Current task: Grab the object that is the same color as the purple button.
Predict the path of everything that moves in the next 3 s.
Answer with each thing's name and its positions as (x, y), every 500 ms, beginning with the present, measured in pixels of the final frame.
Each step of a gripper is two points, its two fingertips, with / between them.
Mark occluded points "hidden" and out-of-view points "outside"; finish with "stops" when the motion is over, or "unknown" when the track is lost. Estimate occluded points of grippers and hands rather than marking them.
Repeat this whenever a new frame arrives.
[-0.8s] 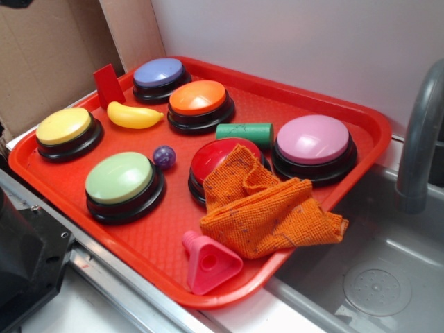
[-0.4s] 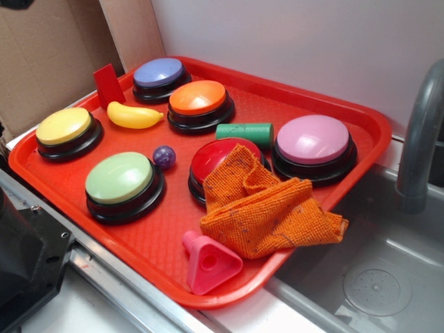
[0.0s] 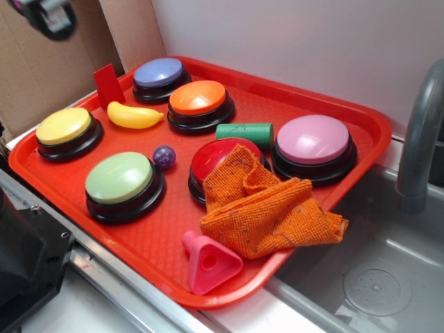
small purple ball: (164, 157) (164, 157) (164, 157) (164, 157) (157, 140) (148, 119) (140, 98)
robot's right gripper: (36, 4)/(62, 20) (105, 57)/(133, 76) (136, 100)/(164, 118) (151, 125)/(178, 144) (158, 139)/(184, 156) (163, 147)/(181, 159) (144, 117)/(164, 127)

